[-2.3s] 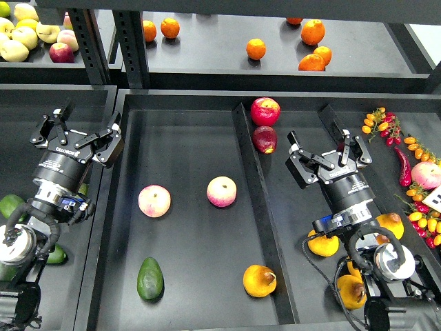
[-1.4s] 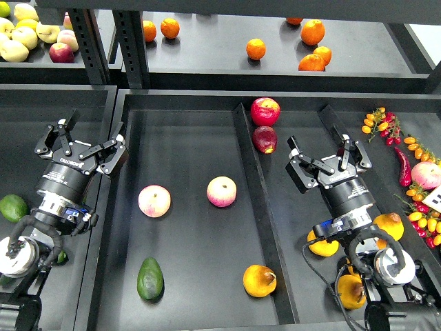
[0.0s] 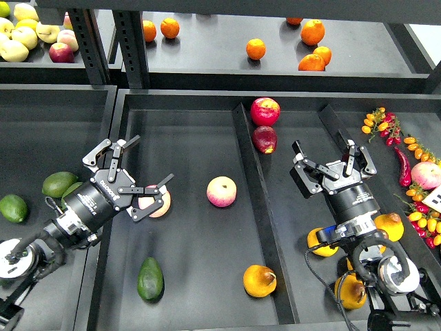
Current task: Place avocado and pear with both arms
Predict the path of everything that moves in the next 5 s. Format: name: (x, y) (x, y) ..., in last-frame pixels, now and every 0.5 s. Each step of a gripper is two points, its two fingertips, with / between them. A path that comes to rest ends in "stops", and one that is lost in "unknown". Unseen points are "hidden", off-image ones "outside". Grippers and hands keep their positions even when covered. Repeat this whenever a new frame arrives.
robot's left gripper: (154, 158)/(174, 200) (184, 183)/(182, 227) (177, 237)/(147, 266) (169, 278)/(129, 289) (163, 267)/(123, 271) (168, 269)/(129, 272) (161, 271)/(123, 274) (155, 273)/(117, 276) (153, 276)/(116, 280) (150, 281)/(117, 284) (148, 279)/(117, 282)
robot's right gripper: (338, 138)/(301, 145) (344, 137)/(307, 143) (343, 137)/(306, 143) (344, 137)/(307, 143) (344, 137)/(307, 143) (347, 136)/(310, 142) (350, 135)/(312, 140) stops

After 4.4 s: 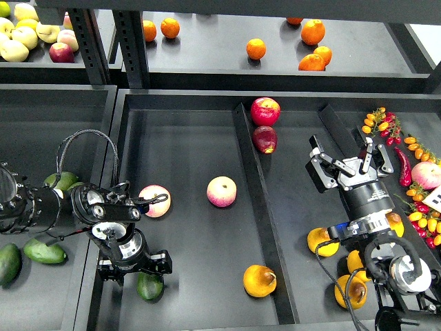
dark green avocado: (150, 281) (146, 279) (146, 281) (153, 281) (162, 245) (140, 217) (76, 207) (53, 223) (42, 222) (55, 224) (57, 228)
robot's left gripper: (150, 279)/(116, 282) (148, 277)/(117, 281) (146, 278)/(127, 281) (149, 281)/(141, 282) (158, 242)/(151, 244) (114, 206)/(105, 209) (70, 203)/(60, 206) (42, 220)/(31, 224) (40, 219)/(29, 223) (50, 222)/(36, 227) (56, 223)/(36, 231)
robot's right gripper: (351, 135)/(314, 140) (351, 135)/(314, 141) (351, 136)/(314, 141) (352, 136)/(315, 141) (352, 136)/(314, 141) (348, 128)/(311, 134) (331, 107)/(294, 116) (326, 107)/(289, 117) (322, 108)/(285, 119) (322, 109)/(284, 119) (318, 110)/(281, 121)

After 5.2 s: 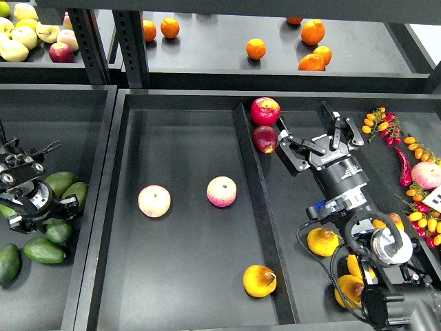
robot's left gripper: (58, 223)/(31, 232) (66, 218)/(28, 231) (48, 147)/(19, 174) (80, 144)/(73, 182) (106, 122)/(129, 159) (109, 150)/(143, 173) (83, 149)/(121, 167) (82, 146)/(120, 165) stops
robot's right gripper: (318, 111)/(281, 122) (314, 114)/(277, 125) (308, 121)/(272, 133) (299, 136)/(264, 149) (318, 155)/(285, 175) (319, 174)/(294, 205) (292, 205)/(286, 245) (277, 227)/(284, 267) (270, 239)/(280, 277) (271, 244)/(281, 282) (268, 250)/(279, 287)

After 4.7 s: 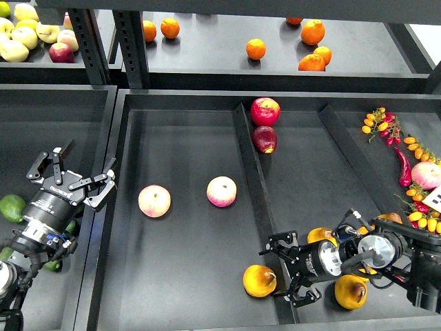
yellow pear: (260, 281) (260, 281) (260, 281) (256, 278) (252, 275) (248, 273) (247, 272) (247, 272) (295, 281) (320, 287) (320, 288)
robot's left gripper: (83, 144)/(121, 163) (82, 144)/(120, 163) (84, 145)/(121, 164) (83, 145)/(121, 164) (83, 145)/(121, 164) (83, 145)/(121, 164) (86, 147)/(123, 166) (91, 150)/(127, 170) stops
robot's right gripper: (269, 249)/(279, 287) (270, 249)/(280, 286) (262, 253)/(272, 287) (259, 255)/(265, 278) (254, 264)/(257, 278) (249, 260)/(251, 273) (265, 236)/(266, 250) (315, 248)/(316, 262) (320, 273)/(322, 289) (327, 273)/(329, 294) (330, 275)/(334, 303)

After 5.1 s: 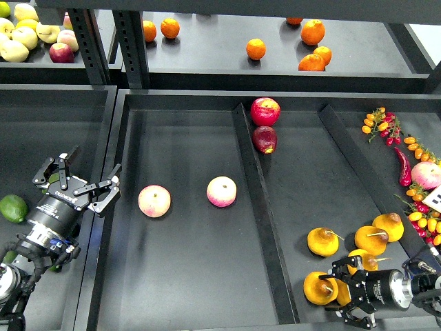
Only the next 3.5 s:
robot's left gripper: (89, 151)/(126, 170) (88, 152)/(125, 171) (91, 155)/(128, 174) (88, 151)/(125, 171) (85, 139)/(123, 159) (90, 157)/(126, 176) (115, 179)/(149, 200) (93, 101)/(132, 119)
robot's right gripper: (330, 270)/(335, 305) (325, 255)/(327, 294) (322, 178)/(309, 214) (320, 116)/(289, 137) (342, 120)/(307, 129) (290, 155)/(257, 175) (316, 139)/(280, 155) (354, 106)/(314, 111)

